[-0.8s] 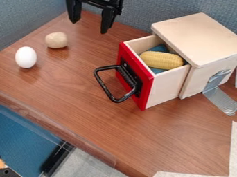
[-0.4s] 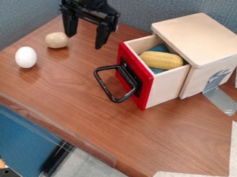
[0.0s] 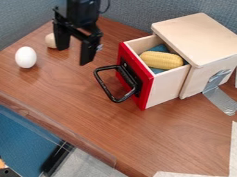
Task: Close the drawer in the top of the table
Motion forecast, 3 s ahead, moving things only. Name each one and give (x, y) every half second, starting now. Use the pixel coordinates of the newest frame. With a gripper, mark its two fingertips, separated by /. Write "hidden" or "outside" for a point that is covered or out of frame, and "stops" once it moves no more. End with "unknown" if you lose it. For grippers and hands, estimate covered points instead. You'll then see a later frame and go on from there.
red-fronted wooden drawer with black handle: (150, 71) (150, 71) (150, 71) (155, 69) (167, 66) (179, 62) (187, 59)
yellow toy corn: (161, 60) (161, 60) (161, 60) (166, 59) (176, 57) hidden hidden
blue cloth: (161, 59) (161, 59) (161, 59) (166, 58) (177, 55) hidden hidden
black robot gripper: (62, 50)/(84, 65) (71, 65)/(85, 83) (82, 83)/(93, 103) (90, 89)/(102, 108) (100, 82)/(113, 99) (110, 75)/(124, 91) (117, 70)/(131, 86)

